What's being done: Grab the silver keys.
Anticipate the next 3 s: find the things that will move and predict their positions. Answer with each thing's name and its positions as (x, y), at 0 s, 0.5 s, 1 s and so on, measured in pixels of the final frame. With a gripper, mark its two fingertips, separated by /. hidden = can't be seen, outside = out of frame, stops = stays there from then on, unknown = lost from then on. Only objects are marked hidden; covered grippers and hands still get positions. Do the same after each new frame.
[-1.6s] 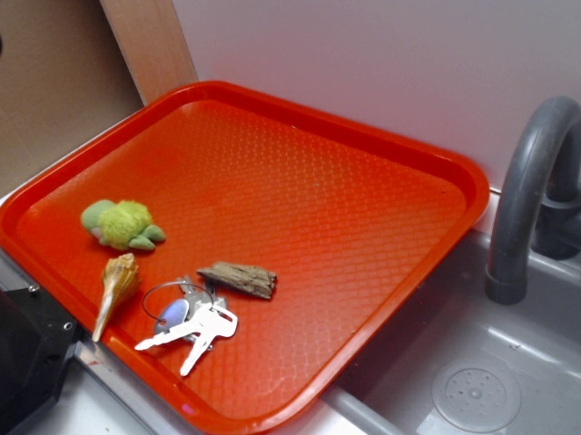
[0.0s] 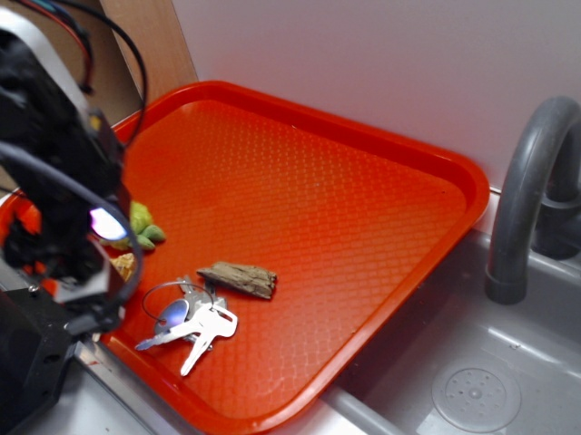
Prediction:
silver keys on a ring: (193, 322) (193, 322) (193, 323) (156, 251) (94, 131) (62, 15) (65, 24)
robot's right gripper: (125, 229)/(117, 296) (206, 271)/(196, 334) (202, 291)/(200, 321) (189, 292)/(188, 309) (92, 96)/(99, 108) outside outside

